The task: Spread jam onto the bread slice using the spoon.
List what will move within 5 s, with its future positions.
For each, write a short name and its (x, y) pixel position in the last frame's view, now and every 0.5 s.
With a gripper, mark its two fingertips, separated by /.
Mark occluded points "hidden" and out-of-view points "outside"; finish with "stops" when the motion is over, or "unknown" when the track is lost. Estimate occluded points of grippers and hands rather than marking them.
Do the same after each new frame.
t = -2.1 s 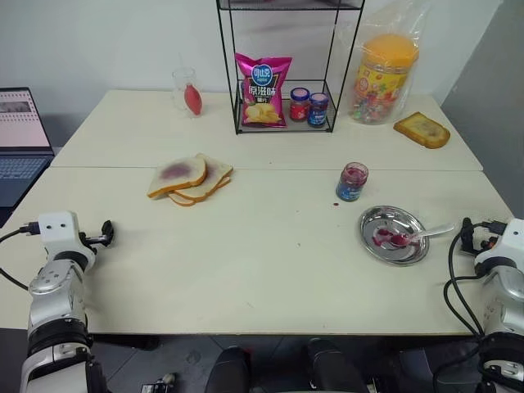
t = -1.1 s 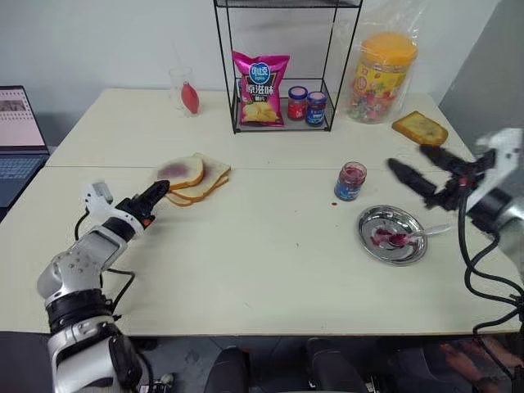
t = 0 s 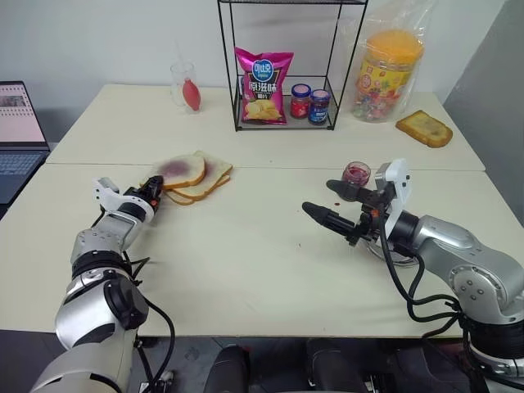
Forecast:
white bread slice with purple stain: (174, 173) (208, 193) (253, 220) (286, 240) (289, 239) (292, 238) (287, 239) stops
clear plastic spoon: hidden hidden hidden (425, 235) (428, 236) (430, 238) (423, 235) (418, 233) (418, 233) (418, 230) (413, 192)
left gripper: (161, 177)/(159, 184) (194, 191)/(193, 197) (241, 211)/(239, 215) (275, 226)/(273, 228) (264, 211)/(267, 226) (253, 197)/(261, 224) (295, 188)/(303, 224) (320, 187)/(329, 227) (323, 188)/(334, 228) (318, 189)/(328, 229) (303, 184)/(314, 221)
right gripper: (302, 205)/(326, 183) (311, 218)/(334, 196) (323, 234)/(344, 211) (332, 246)/(353, 223) (349, 244)/(373, 227) (367, 242)/(393, 231) (424, 227)/(438, 234) (436, 215)/(443, 233) (426, 212)/(431, 230) (428, 214)/(430, 224) (425, 172)/(427, 181)

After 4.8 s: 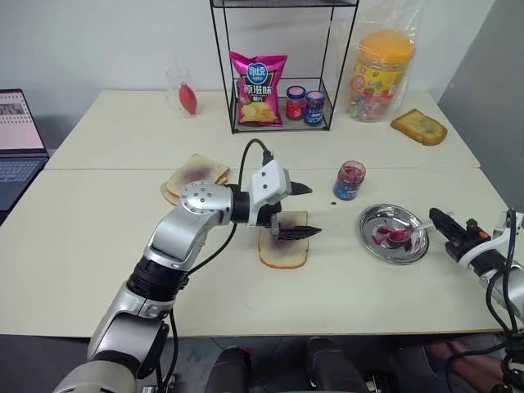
clear plastic spoon: (419, 226) (401, 158) (376, 159) (358, 165) (356, 167) (361, 161) (367, 155) (372, 147) (358, 145) (296, 202) (280, 218)
left gripper: (313, 191)/(322, 230) (293, 175)/(308, 210) (294, 168)/(311, 201) (294, 163)/(313, 195) (293, 164)/(312, 196) (293, 164)/(312, 196) (293, 164)/(311, 196) (290, 164)/(308, 196) (271, 175)/(288, 207) (231, 228)/(250, 260) (226, 238)/(246, 270)
right gripper: (431, 210)/(433, 218) (413, 135)/(414, 144) (378, 139)/(380, 146) (354, 148)/(356, 153) (352, 151)/(354, 157) (363, 144)/(365, 151) (373, 136)/(376, 145) (383, 127)/(385, 136) (372, 122)/(371, 131) (291, 180)/(293, 185) (269, 199)/(270, 203)

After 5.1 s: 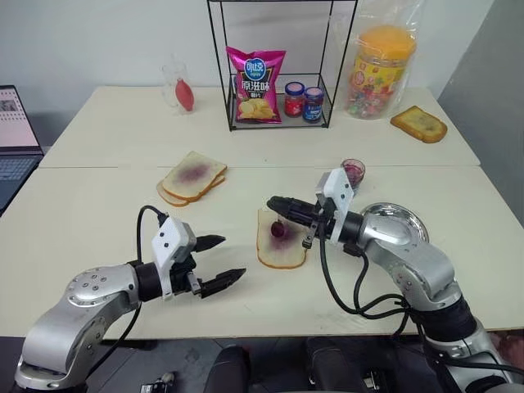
white bread slice with purple stain: (283, 239) (283, 239) (285, 230) (289, 223) stops
clear plastic spoon: (279, 219) (277, 234) (283, 222) (288, 209) (287, 211) (285, 212) (289, 207) (295, 201) (300, 195) (301, 198) (297, 213)
right gripper: (268, 201)/(269, 205) (263, 220)/(262, 224) (270, 207)/(269, 211) (279, 194)/(278, 198) (280, 192)/(280, 197) (281, 191)/(283, 195) (287, 183)/(290, 187) (293, 178)/(295, 182) (299, 173)/(301, 177) (299, 176)/(301, 180) (293, 191)/(295, 195)

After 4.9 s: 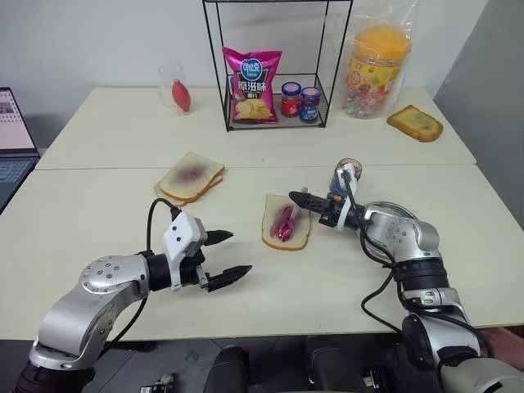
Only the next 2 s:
clear plastic spoon: (293, 216) (311, 203) (358, 183) (398, 198) (409, 224)
left gripper: (233, 234)/(252, 266) (235, 233)/(253, 265) (267, 209)/(279, 246) (310, 202)/(316, 241) (331, 210)/(335, 247)
right gripper: (289, 193)/(292, 197) (307, 180)/(310, 184) (361, 159)/(363, 166) (407, 176)/(409, 185) (418, 206)/(420, 216)

